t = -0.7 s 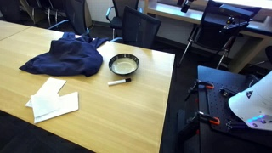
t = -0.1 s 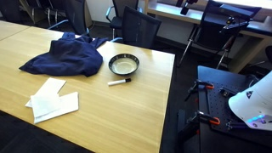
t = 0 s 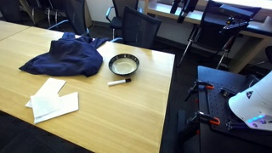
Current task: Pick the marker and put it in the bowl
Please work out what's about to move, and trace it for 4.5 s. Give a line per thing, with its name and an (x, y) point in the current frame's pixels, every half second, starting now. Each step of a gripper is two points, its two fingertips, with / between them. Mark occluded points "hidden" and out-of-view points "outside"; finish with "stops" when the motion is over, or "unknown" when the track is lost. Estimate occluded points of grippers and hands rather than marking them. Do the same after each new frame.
white marker with black cap: (119, 82) (119, 82) (119, 82) (119, 82) (119, 82) (116, 85) (113, 85) (116, 77) (119, 69) (121, 65)
robot gripper: (179, 23)/(172, 13) (153, 50)/(147, 41) (127, 78)/(123, 70) (117, 84)/(117, 78) (113, 88)/(113, 82) (107, 90)/(106, 86) (103, 90)/(102, 86) (106, 80)/(106, 77) (109, 71)/(109, 68) (110, 66)/(110, 63)

